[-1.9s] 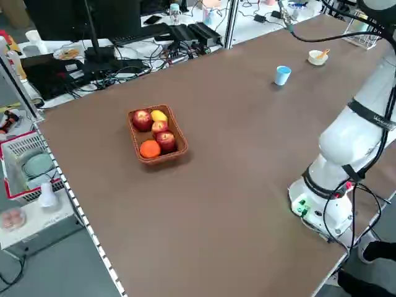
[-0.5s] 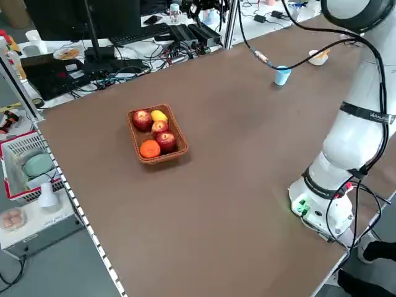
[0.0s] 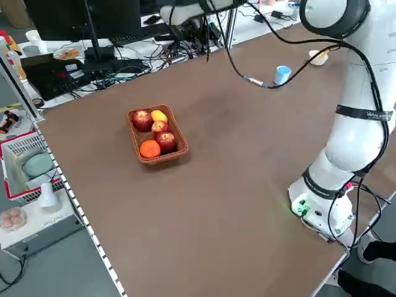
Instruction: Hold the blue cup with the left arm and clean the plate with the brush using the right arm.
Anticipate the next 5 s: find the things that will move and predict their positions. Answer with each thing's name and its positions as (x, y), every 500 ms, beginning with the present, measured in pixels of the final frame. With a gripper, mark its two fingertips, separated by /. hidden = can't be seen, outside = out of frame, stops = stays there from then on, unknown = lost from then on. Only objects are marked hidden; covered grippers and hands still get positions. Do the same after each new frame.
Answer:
left gripper: (189, 57)/(208, 62) (207, 60)/(225, 67) (225, 62)/(242, 72) (240, 64)/(255, 74) (251, 64)/(266, 76) (263, 65)/(277, 77) (268, 67)/(282, 78) (273, 68)/(286, 79) (275, 69)/(287, 79) stops
right gripper: outside outside (334, 33)/(345, 41) (332, 36)/(343, 43) (329, 40)/(339, 48) (325, 45)/(336, 52) (324, 46)/(335, 53) (323, 48)/(334, 54) (323, 48)/(332, 54) stops

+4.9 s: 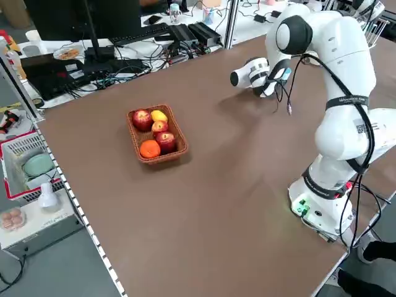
right gripper: (324, 49)/(330, 53) (325, 49)/(329, 53) (325, 45)/(329, 48) (325, 40)/(329, 43) (325, 34)/(329, 38) (323, 31)/(327, 34) (320, 28)/(323, 31) (316, 25)/(320, 28) (312, 27)/(316, 30) (308, 29)/(311, 32) (304, 33)/(308, 36)

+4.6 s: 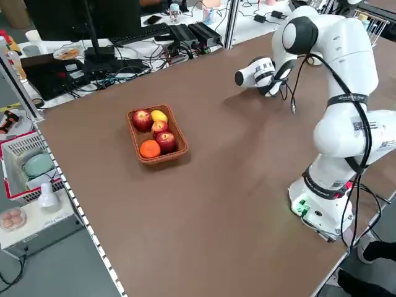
right gripper: (307, 30)/(311, 33) (304, 34)/(307, 37) (300, 38)/(304, 41) (297, 42)/(301, 45) (294, 47)/(298, 50) (292, 51)/(295, 54) (290, 55)/(293, 58) (289, 57)/(293, 60) stops

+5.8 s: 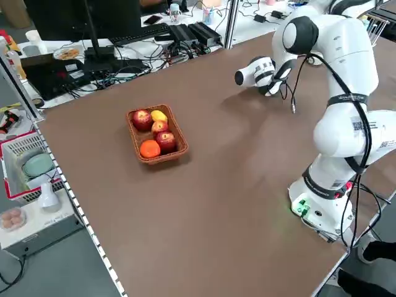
right gripper: (289, 56)/(293, 59) (288, 57)/(292, 60) (292, 51)/(295, 54) (296, 42)/(300, 46) (300, 34)/(304, 37) (307, 33)/(311, 37) (314, 33)/(318, 36) (321, 32)/(325, 35) (322, 39)/(326, 42) (324, 46)/(327, 49) (323, 48)/(329, 52)

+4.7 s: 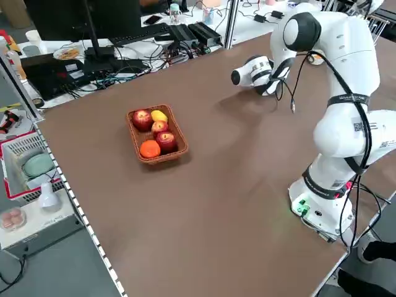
left gripper: (277, 71)/(286, 78) (277, 71)/(286, 79) (275, 70)/(286, 79) (273, 69)/(286, 79) (266, 68)/(280, 80) (251, 69)/(265, 81) (235, 69)/(251, 82) (220, 68)/(237, 78) (207, 63)/(226, 69) (204, 50)/(225, 54) (207, 35)/(228, 38)
right gripper: (324, 48)/(328, 51) (323, 48)/(330, 53) (323, 42)/(332, 48) (324, 36)/(334, 43) (324, 32)/(335, 40) outside outside outside outside outside outside

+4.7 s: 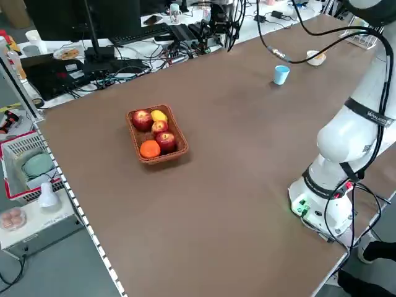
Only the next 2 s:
left gripper: (204, 43)/(225, 48) (209, 29)/(230, 32) (214, 15)/(234, 16) (213, 13)/(233, 12) (211, 13)/(231, 11)

